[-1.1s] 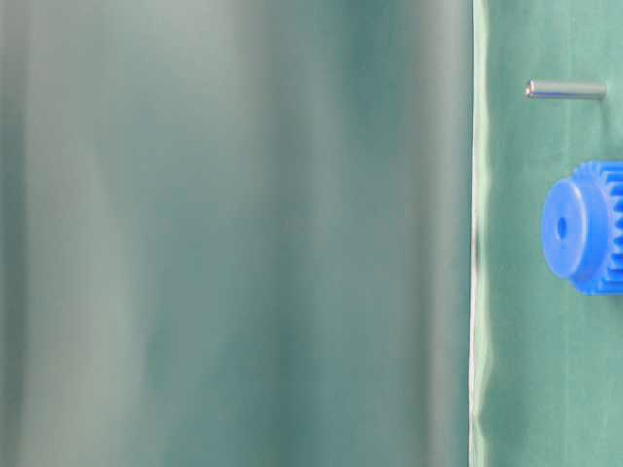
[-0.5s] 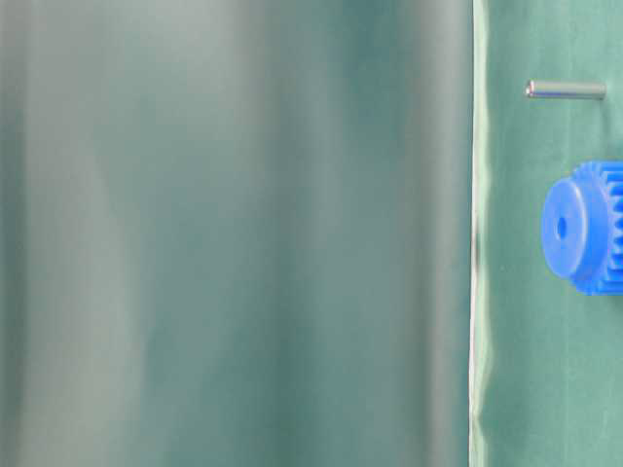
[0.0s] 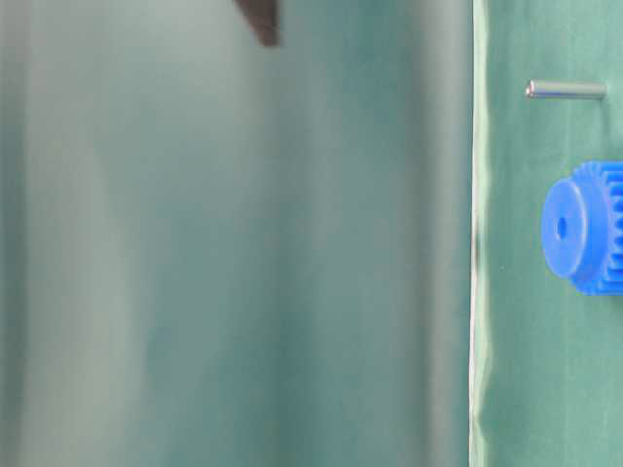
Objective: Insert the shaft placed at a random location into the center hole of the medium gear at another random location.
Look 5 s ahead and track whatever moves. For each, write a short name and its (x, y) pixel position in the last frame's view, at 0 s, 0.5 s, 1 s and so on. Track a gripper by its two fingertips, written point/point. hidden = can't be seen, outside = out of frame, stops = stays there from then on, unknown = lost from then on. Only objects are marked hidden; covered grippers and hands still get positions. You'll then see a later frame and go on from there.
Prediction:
silver metal shaft: (566, 90) (566, 90) (566, 90) (566, 90) (549, 94) (506, 100) (465, 103) (464, 140) (466, 222) (474, 236) (498, 234)
black robot gripper: (270, 46)/(274, 43) (410, 79)/(395, 75) (513, 101)/(485, 95) (538, 104)/(517, 99) (513, 106)/(505, 103) (469, 112)/(463, 110) (428, 116)/(424, 113) (425, 154)/(422, 151) (426, 235)/(422, 231) (432, 251)/(428, 247) (456, 251)/(452, 247)

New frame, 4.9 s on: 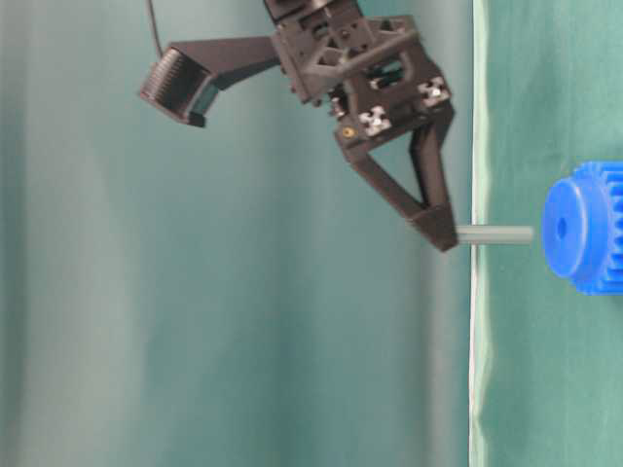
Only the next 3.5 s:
silver metal shaft: (489, 234) (524, 234) (522, 234) (521, 237) (520, 240) (520, 240) (499, 225) (507, 220)
black robot gripper: (447, 250)/(443, 246) (484, 254)/(478, 250) (483, 256)/(477, 252) (483, 258)/(477, 254) (484, 260)/(478, 256) (485, 261)/(479, 257) (461, 242)/(457, 238) (470, 238)/(464, 234)

